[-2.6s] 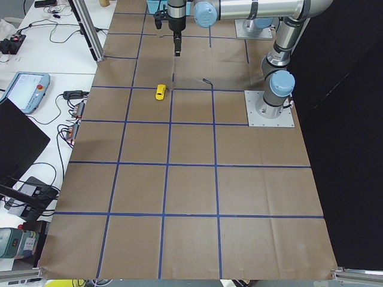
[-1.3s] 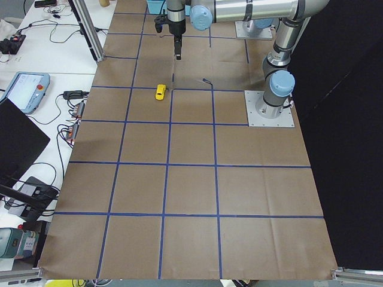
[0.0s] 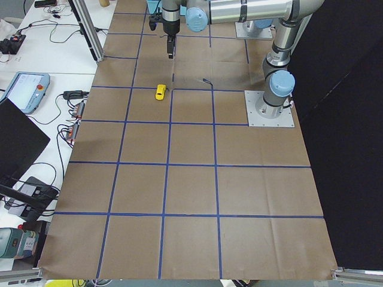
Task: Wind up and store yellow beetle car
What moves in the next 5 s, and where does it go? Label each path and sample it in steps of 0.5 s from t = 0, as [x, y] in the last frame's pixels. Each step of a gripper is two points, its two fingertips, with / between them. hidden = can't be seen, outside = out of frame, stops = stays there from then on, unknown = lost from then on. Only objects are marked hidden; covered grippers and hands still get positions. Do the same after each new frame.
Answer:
robot's left gripper: [171, 58]/[173, 47] [169, 57]/[178, 47] [169, 55]/[184, 49] [170, 55]/[186, 53] [169, 59]/[186, 58] [168, 62]/[184, 62] [162, 74]/[178, 74] [156, 81]/[172, 82] [153, 86]/[168, 87] [153, 89]/[168, 90] [153, 91]/[167, 92]

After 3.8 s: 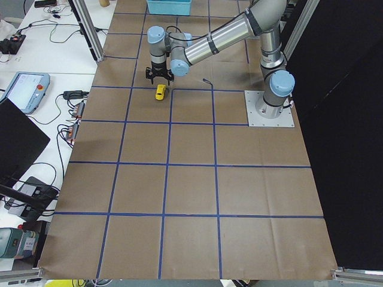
robot's left gripper: [154, 84]/[169, 85] [153, 87]/[168, 88] [153, 90]/[167, 91] [154, 92]/[167, 93] [156, 94]/[164, 95] [157, 94]/[163, 95] [156, 95]/[163, 96] [154, 95]/[161, 96] [155, 95]/[162, 95] [154, 92]/[161, 92] [154, 89]/[161, 89]

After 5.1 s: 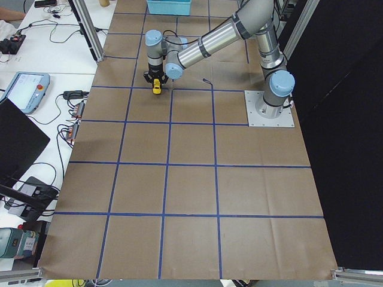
yellow beetle toy car: [157, 87] [158, 87] [159, 87] [159, 88] [158, 91] [158, 93] [157, 95] [157, 97] [157, 99] [157, 103] [157, 104]
robot's left gripper: [154, 88]/[161, 89] [155, 87]/[162, 87] [156, 88]/[163, 89] [156, 91]/[163, 91] [156, 93]/[162, 93] [155, 95]/[162, 95] [155, 97]/[162, 97] [155, 99]/[162, 100] [154, 102]/[161, 102] [154, 106]/[161, 106] [154, 108]/[161, 108]

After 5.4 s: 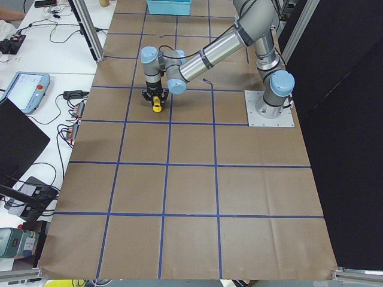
yellow beetle toy car: [157, 104] hidden hidden [166, 19] [166, 19] [166, 19] hidden hidden hidden hidden hidden
robot's left gripper: [154, 106]/[161, 106] [152, 104]/[161, 104] [151, 104]/[160, 104] [150, 102]/[160, 102] [149, 101]/[159, 102] [148, 94]/[159, 95] [153, 82]/[164, 82] [153, 76]/[164, 70] [154, 70]/[158, 60] [163, 64]/[163, 52] [169, 59]/[167, 47]
robot's right gripper: outside outside outside outside outside outside outside [172, 3]/[160, 2] [171, 13]/[159, 13] [173, 16]/[162, 18] [172, 19]/[161, 20]

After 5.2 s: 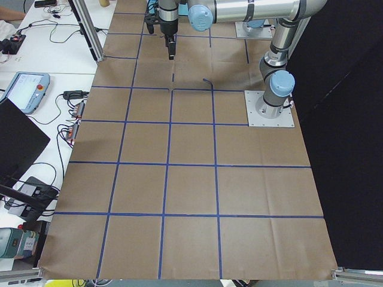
robot's left gripper: [171, 59]/[168, 47] [172, 60]/[169, 48] [171, 59]/[168, 47] [172, 58]/[168, 46] [172, 57]/[169, 45] [174, 58]/[170, 46] [176, 56]/[172, 45] [176, 55]/[173, 43] [177, 54]/[174, 43] [177, 57]/[173, 45] [177, 53]/[174, 42]
robot's right gripper: [172, 20]/[161, 21] [170, 22]/[164, 22] [168, 18]/[162, 18] [168, 6]/[163, 5] outside outside outside [174, 4]/[174, 1] [174, 5]/[175, 1] outside outside

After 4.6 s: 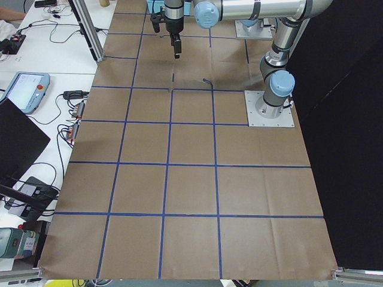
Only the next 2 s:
robot's left gripper: [177, 57]/[173, 46] [178, 51]/[175, 40] [179, 48]/[177, 37] [180, 48]/[179, 37] [180, 48]/[180, 37]

